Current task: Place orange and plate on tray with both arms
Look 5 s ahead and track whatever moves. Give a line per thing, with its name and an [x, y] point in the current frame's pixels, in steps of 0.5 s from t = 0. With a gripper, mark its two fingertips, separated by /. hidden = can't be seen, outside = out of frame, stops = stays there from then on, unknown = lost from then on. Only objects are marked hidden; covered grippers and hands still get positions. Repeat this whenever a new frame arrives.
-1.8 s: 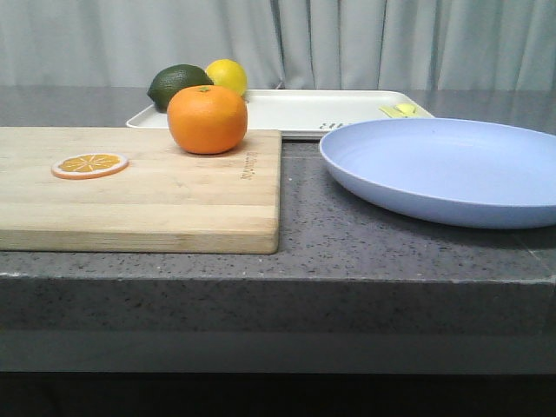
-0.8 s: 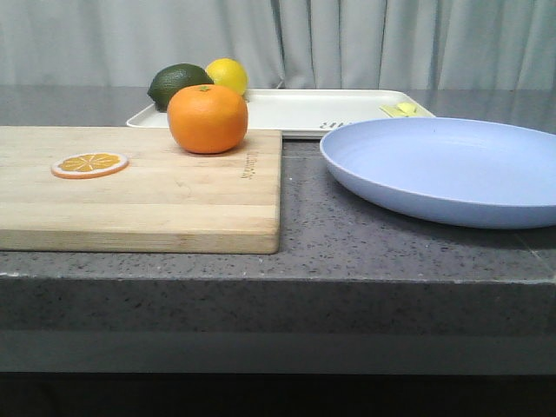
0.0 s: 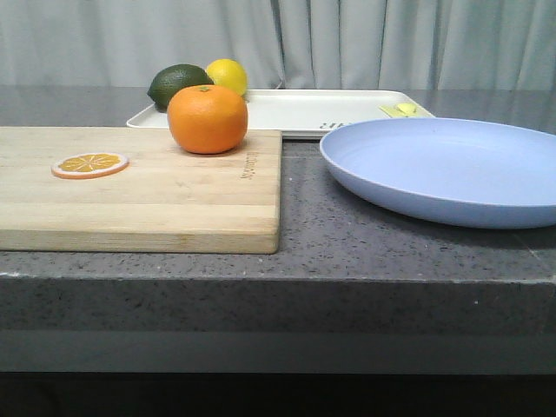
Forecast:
whole orange: [207, 119] [207, 119] [207, 119] [207, 119] [207, 119] [207, 119] [258, 88] [381, 83] [440, 144] stops
left gripper: outside outside outside outside [164, 66]/[243, 75] [177, 114]/[252, 129] [226, 85]/[304, 102] [346, 85]/[432, 104] [402, 144]/[492, 170] [400, 89]/[509, 111] outside

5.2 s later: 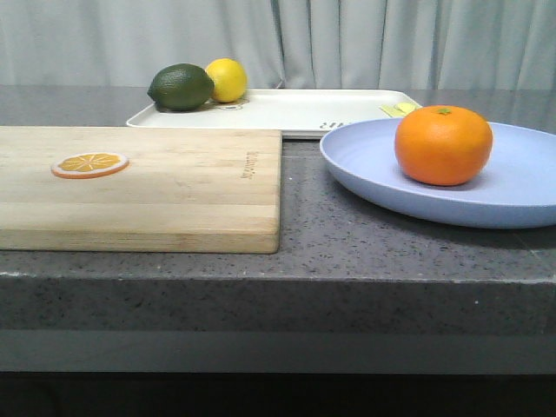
whole orange: [443, 145] [443, 145] [443, 145] [443, 145] [443, 145] [441, 145] [439, 144] [409, 66] [304, 44] [294, 73] [295, 84]
light blue plate: [460, 172] [460, 172] [460, 172] [460, 172] [460, 172] [458, 172] [456, 171] [427, 93] [316, 64] [304, 90] [305, 99]
right gripper: outside outside outside outside [536, 143]/[554, 195] outside outside [530, 95]/[542, 115] [399, 71]/[407, 84] [376, 96]/[381, 108] [376, 103]/[382, 115]

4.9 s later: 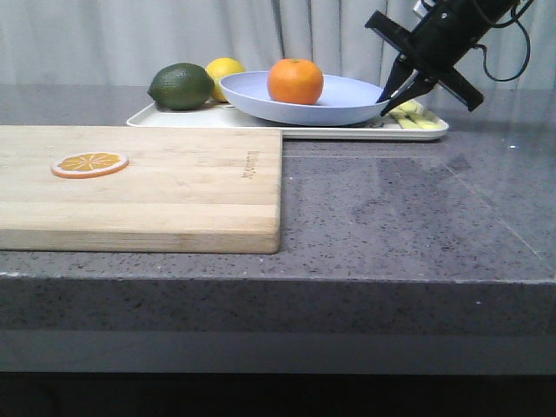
right gripper: [377, 103]/[381, 116] [369, 103]/[382, 114] [368, 89]/[392, 103] outside outside outside outside outside outside outside outside

